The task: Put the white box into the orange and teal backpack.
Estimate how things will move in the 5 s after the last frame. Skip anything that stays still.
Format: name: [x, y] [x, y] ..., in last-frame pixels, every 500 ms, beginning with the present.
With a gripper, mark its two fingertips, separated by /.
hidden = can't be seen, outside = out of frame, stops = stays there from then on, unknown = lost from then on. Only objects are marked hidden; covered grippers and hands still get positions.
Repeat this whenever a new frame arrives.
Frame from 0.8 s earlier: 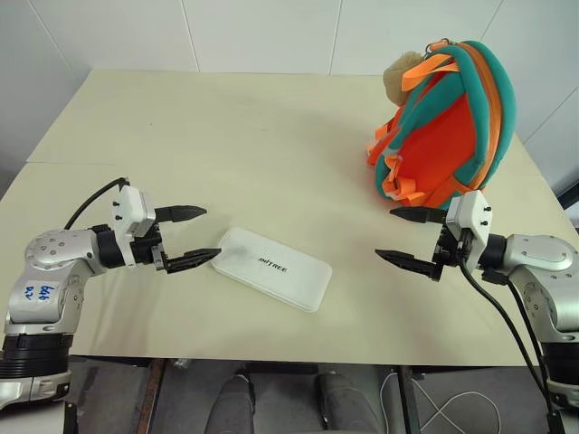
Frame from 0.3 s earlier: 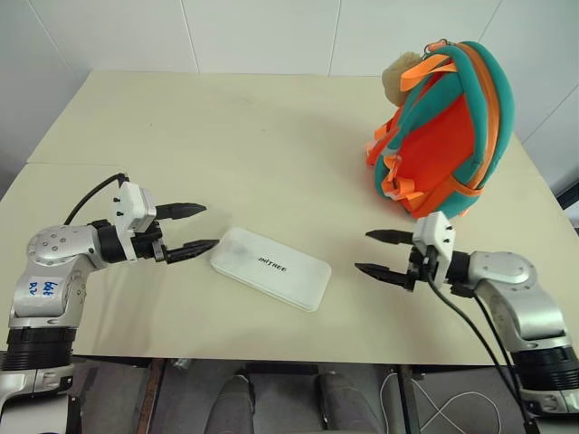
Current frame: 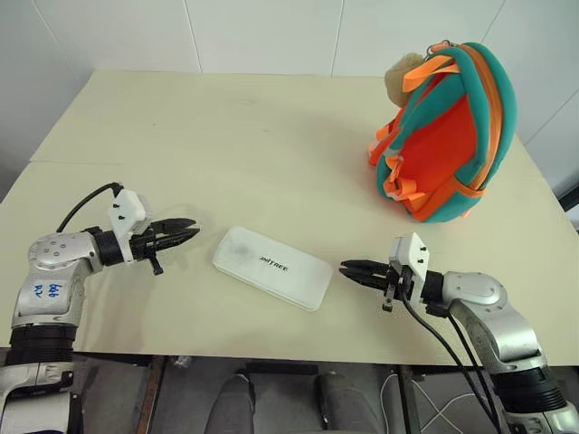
white box: [272, 269] [274, 269] [277, 269] [280, 263] [300, 257] [306, 257] [307, 258] [305, 258] [304, 260] [293, 240] [266, 215]
tan plush zipper charm: [405, 80] [405, 80] [411, 82] [412, 82] [415, 84] [415, 84] [413, 83] [414, 84] [416, 85] [407, 84] [406, 79]
left gripper: [196, 222]/[200, 230] [223, 236]/[224, 239] [225, 237]/[227, 240] [226, 240]/[227, 243] [244, 248]/[244, 250] [251, 253]/[250, 255] [255, 257]/[251, 259] [264, 258]/[258, 260] [273, 262]/[267, 264] [265, 246]/[261, 248] [242, 226]/[239, 229]
right gripper: [340, 263]/[338, 269] [328, 281]/[327, 284] [336, 293]/[336, 296] [337, 281]/[337, 284] [358, 264]/[358, 267] [363, 257]/[359, 269] [363, 254]/[355, 277] [360, 250]/[350, 280] [360, 252]/[350, 282] [392, 202]/[367, 228] [404, 136]/[373, 157]

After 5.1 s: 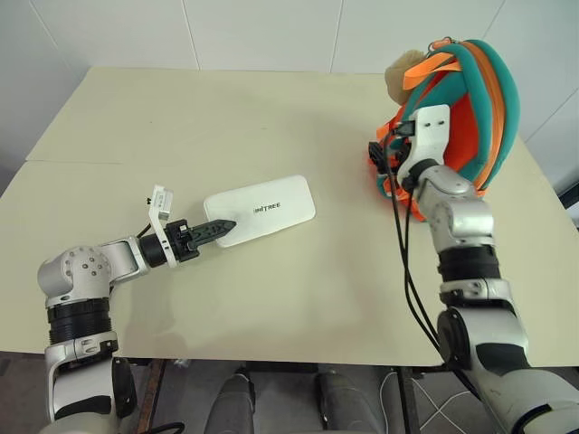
white box: [260, 211] [245, 211] [200, 189] [155, 167] [149, 174] hidden hidden hidden hidden hidden hidden
orange and teal backpack: [448, 132] [432, 128] [390, 153] [349, 178] [337, 189] [340, 190] [343, 191] [343, 190] [338, 189] [336, 188] [332, 187]
tan plush zipper charm: [407, 78] [391, 74] [340, 128] [290, 181] [271, 203] [272, 208] [274, 212] [273, 209] [272, 206] [266, 198] [227, 175]
left gripper: [237, 223]/[233, 226] [225, 225]/[223, 228] [176, 216]/[175, 222] [127, 208]/[128, 216] [144, 213]/[145, 222] [209, 203]/[209, 214] [274, 194]/[274, 207] [282, 183]/[284, 212] [234, 184]/[240, 222] [235, 183]/[242, 213] [212, 165]/[221, 188]
right gripper: [401, 126]/[372, 146] [382, 118]/[362, 121] [355, 168]/[343, 173] [328, 219]/[325, 224] [315, 239]/[316, 245] [313, 239]/[314, 245] [310, 239]/[311, 245] [308, 239]/[309, 244] stops

